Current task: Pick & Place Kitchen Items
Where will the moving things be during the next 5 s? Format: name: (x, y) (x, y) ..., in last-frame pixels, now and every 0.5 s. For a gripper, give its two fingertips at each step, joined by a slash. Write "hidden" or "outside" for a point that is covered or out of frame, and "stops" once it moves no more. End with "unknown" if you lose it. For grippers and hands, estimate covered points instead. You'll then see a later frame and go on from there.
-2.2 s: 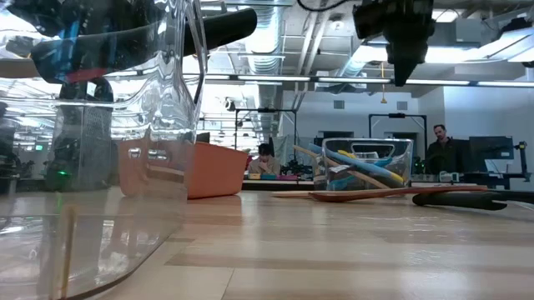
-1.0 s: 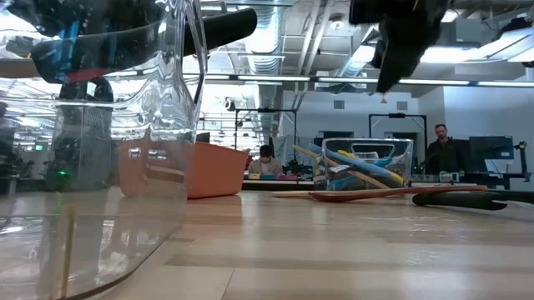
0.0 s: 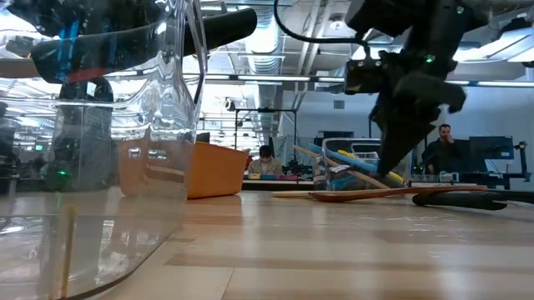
dark brown wooden spoon: (388, 193) (388, 193) (388, 193) (388, 193) (388, 193) (386, 193) (386, 193) (365, 145) (359, 39) (357, 49) (355, 58)
robot's right gripper: (380, 175)/(380, 175) (371, 188)/(370, 188) (370, 188)/(367, 183) (372, 195)/(370, 190) (378, 203)/(376, 200) (380, 204)/(379, 203) (382, 204)/(382, 203) (358, 157)/(357, 158) (347, 48)/(347, 49) (356, 10)/(357, 10) (354, 46)/(355, 46)

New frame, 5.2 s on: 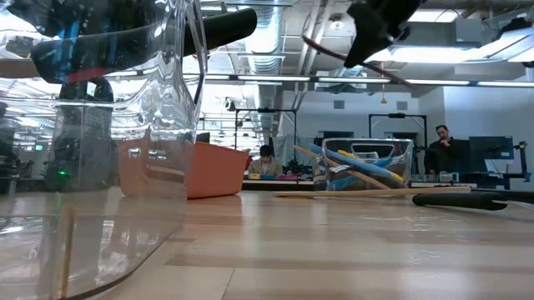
dark brown wooden spoon: (355, 62) (350, 82) (346, 102) (342, 122) (349, 125) (352, 150) (353, 156) stops
robot's right gripper: (347, 65)/(348, 65) (329, 78)/(330, 78) (333, 91)/(335, 91) (332, 124)/(333, 124) (340, 129)/(342, 129) (339, 142)/(341, 143) (343, 154)/(346, 153) (358, 149)/(370, 147) (330, 102)/(338, 104) (346, 82)/(347, 84) (390, 60)/(390, 61)

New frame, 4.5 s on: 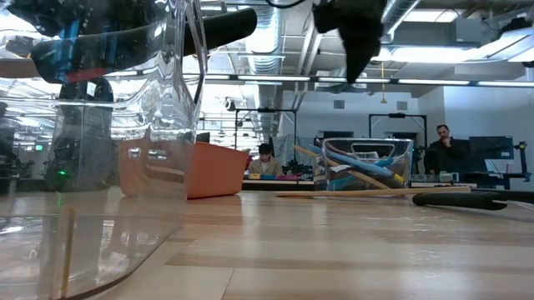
robot's right gripper: (346, 82)/(347, 84) (390, 60)/(390, 61) (435, 47)/(435, 47) (494, 97)/(494, 97) (483, 103)/(483, 103) outside (486, 153)/(496, 157) (404, 161)/(411, 160) (397, 191)/(401, 186) (393, 194)/(397, 189) (397, 175)/(400, 170)

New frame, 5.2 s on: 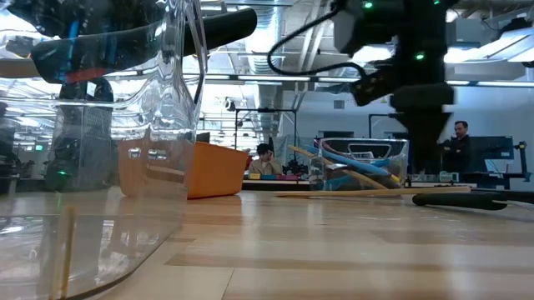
robot's right gripper: (413, 171)/(413, 165) (492, 174)/(480, 164) (480, 145)/(479, 145) (466, 92)/(466, 92) (475, 109)/(475, 114) (480, 126)/(481, 134) (471, 144)/(473, 148) (454, 163)/(457, 167) (448, 182)/(455, 188) (438, 185)/(442, 189) (436, 177)/(438, 183)

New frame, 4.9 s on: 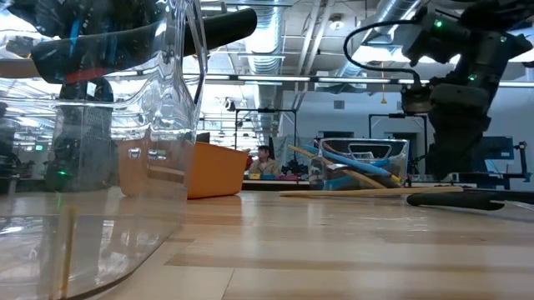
light wooden spatula: (371, 193) (371, 193) (365, 193) (360, 191) (357, 181) (348, 147) (335, 97) (316, 61) (297, 57) (291, 57) (290, 56)
robot's left gripper: (211, 25)/(211, 25) (211, 25)/(211, 25) (211, 25)/(211, 25) (211, 25)/(211, 25) (211, 25)/(211, 25) (211, 25)/(211, 25) (217, 28)/(217, 27) (251, 37)/(252, 25) (262, 24)/(265, 3) (261, 26)/(264, 8) (262, 19)/(263, 13)
robot's right gripper: (430, 173)/(434, 179) (445, 195)/(445, 198) (437, 199)/(437, 201) (438, 201)/(438, 201) (438, 199)/(438, 200) (426, 155)/(426, 158) (401, 113)/(402, 115) (371, 95)/(373, 94) (349, 105)/(352, 102) (338, 101)/(340, 97) (338, 101)/(341, 97)

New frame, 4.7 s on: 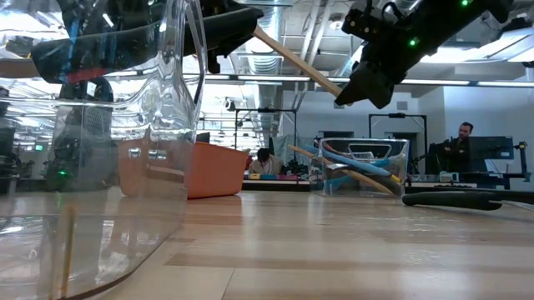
light wooden spatula: (290, 57) (290, 56) (290, 56) (290, 56) (291, 55) (295, 50) (302, 42) (310, 36) (313, 35) (317, 29) (324, 16)
robot's left gripper: (262, 24)/(264, 10) (263, 17)/(264, 13) (265, 19)/(266, 16) (267, 9)/(266, 6) (267, 11)/(267, 8) outside outside outside outside outside outside
robot's right gripper: (338, 101)/(340, 97) (339, 99)/(341, 96) (338, 79)/(341, 77) (329, 70)/(329, 77) (317, 76)/(316, 82) (312, 59)/(310, 68) (313, 38)/(308, 50) (312, 36)/(310, 41) (310, 42)/(310, 44) (309, 39)/(308, 41) (315, 21)/(315, 22)

